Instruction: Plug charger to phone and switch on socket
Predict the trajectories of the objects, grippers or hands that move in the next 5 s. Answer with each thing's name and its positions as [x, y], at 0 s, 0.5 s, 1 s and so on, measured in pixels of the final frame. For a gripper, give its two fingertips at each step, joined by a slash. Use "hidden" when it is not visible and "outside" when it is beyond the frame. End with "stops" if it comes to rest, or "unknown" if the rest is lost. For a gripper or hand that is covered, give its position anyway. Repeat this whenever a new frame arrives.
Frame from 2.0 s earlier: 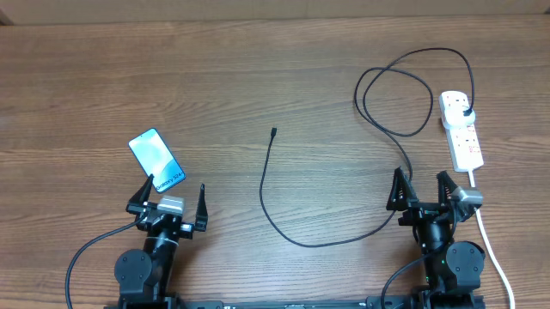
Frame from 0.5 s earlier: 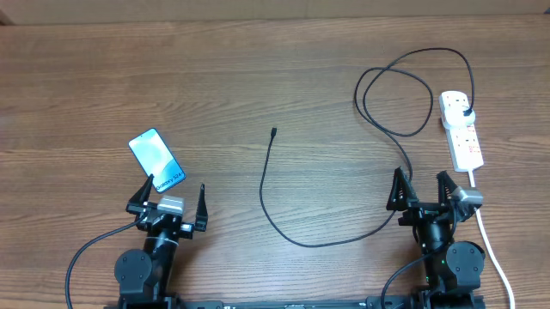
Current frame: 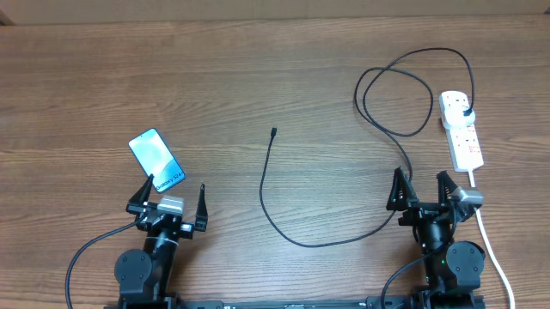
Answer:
robot's left gripper: [155, 176]/[202, 185] [155, 176]/[202, 185] [151, 174]/[199, 183] [152, 177]/[199, 184] [147, 180]/[193, 181] [136, 150]/[185, 149] [138, 110]/[189, 111] [143, 112]/[186, 97] [137, 150]/[175, 128] [137, 164]/[171, 141] [144, 167]/[177, 146]

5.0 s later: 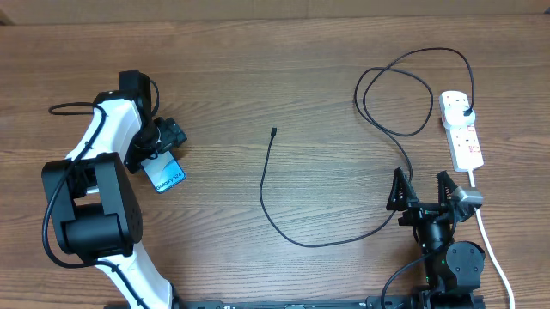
blue-screen Galaxy smartphone: [157, 160] [157, 160] [163, 158] [169, 157] [177, 157] [193, 158] [210, 160] [220, 160] stops
robot's left gripper: [144, 167]/[177, 146] [143, 165]/[175, 144] [143, 167]/[175, 145] [145, 170]/[176, 150] [169, 160]/[205, 148] [203, 157]/[240, 152] [205, 157]/[242, 158] [205, 154]/[241, 158] [206, 152]/[238, 157] [207, 152]/[236, 153] [206, 156]/[238, 152]

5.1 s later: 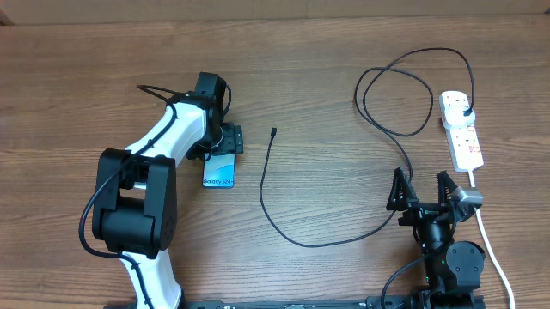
blue-screen Galaxy smartphone: [219, 159] [219, 159] [218, 159] [218, 160] [217, 162] [223, 153] [245, 141] [252, 139] [259, 138] [262, 136] [265, 134]
robot's left gripper: [206, 156]/[237, 152] [204, 155]/[238, 155] [203, 156]/[236, 156] [203, 157]/[234, 156] [205, 159]/[233, 159] [211, 148]/[239, 146] [235, 138]/[261, 131] [242, 138]/[268, 130] [251, 139]/[275, 127] [252, 143]/[273, 123] [257, 145]/[274, 120]

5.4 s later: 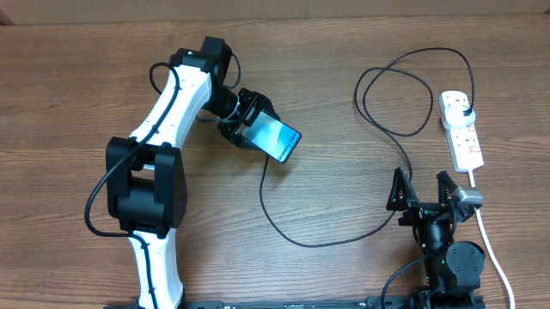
blue-screen Galaxy smartphone: [266, 132] [270, 131] [273, 130] [274, 130] [276, 129] stops
robot's left gripper: [261, 145]/[277, 119] [267, 144]/[282, 118] [268, 144]/[283, 117] [272, 143]/[285, 115] [273, 141]/[286, 113] [276, 140]/[289, 111] stops
robot's right gripper: [400, 168]/[439, 171] [400, 168]/[439, 171] [400, 168]/[439, 171] [389, 174]/[427, 173] [389, 187]/[425, 188] [387, 172]/[425, 180] [389, 139]/[432, 152] [373, 119]/[410, 134] [365, 115]/[399, 132] [346, 117]/[380, 131] [325, 123]/[358, 135]

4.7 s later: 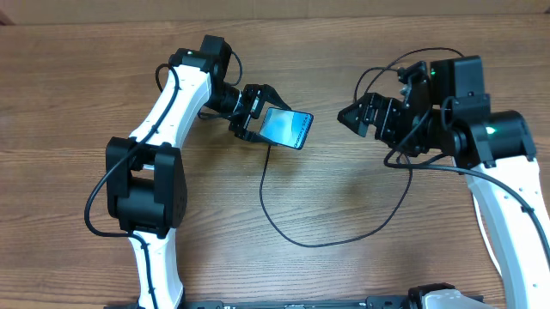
blue-screen Galaxy smartphone: [279, 126] [278, 126] [277, 125] [277, 124] [277, 124] [277, 124] [277, 124] [277, 124] [277, 124] [277, 124] [300, 101]
robot's right gripper: [341, 119]/[375, 133] [311, 124]/[343, 134] [302, 123]/[329, 133] [304, 118]/[320, 125] [298, 123]/[311, 128] [297, 123]/[308, 127] [293, 125]/[303, 129] [292, 127]/[301, 131] [287, 125]/[295, 129] [288, 126]/[290, 127] [294, 121]/[295, 122]

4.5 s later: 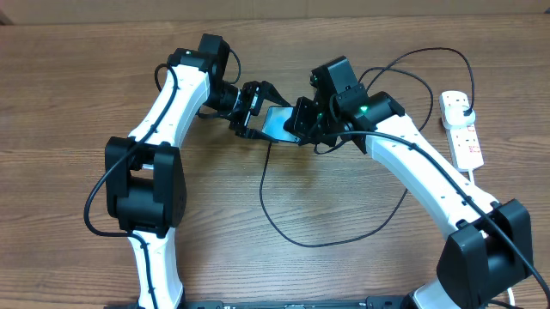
blue-screen Galaxy smartphone: [277, 124] [300, 101] [324, 79] [324, 41] [313, 43] [316, 35] [313, 33] [311, 33] [299, 31] [262, 33] [240, 38]
robot's left gripper: [279, 137]/[289, 107] [278, 138]/[292, 100] [296, 79]/[307, 49] [316, 55]/[321, 22] [320, 48]/[323, 26] [316, 37]/[317, 24] [314, 31]/[314, 21] [312, 24]/[312, 22] [308, 25]/[309, 25] [265, 24]/[265, 23] [241, 11]/[241, 10]
robot's right gripper: [288, 126]/[290, 127] [294, 121]/[295, 122] [328, 77]/[328, 77] [326, 46]/[326, 46] [309, 45]/[309, 45] [317, 39]/[317, 39] [311, 37]/[311, 37] [310, 37]/[310, 37] [307, 34]/[311, 47] [348, 59]/[365, 79] [320, 101]/[345, 112]

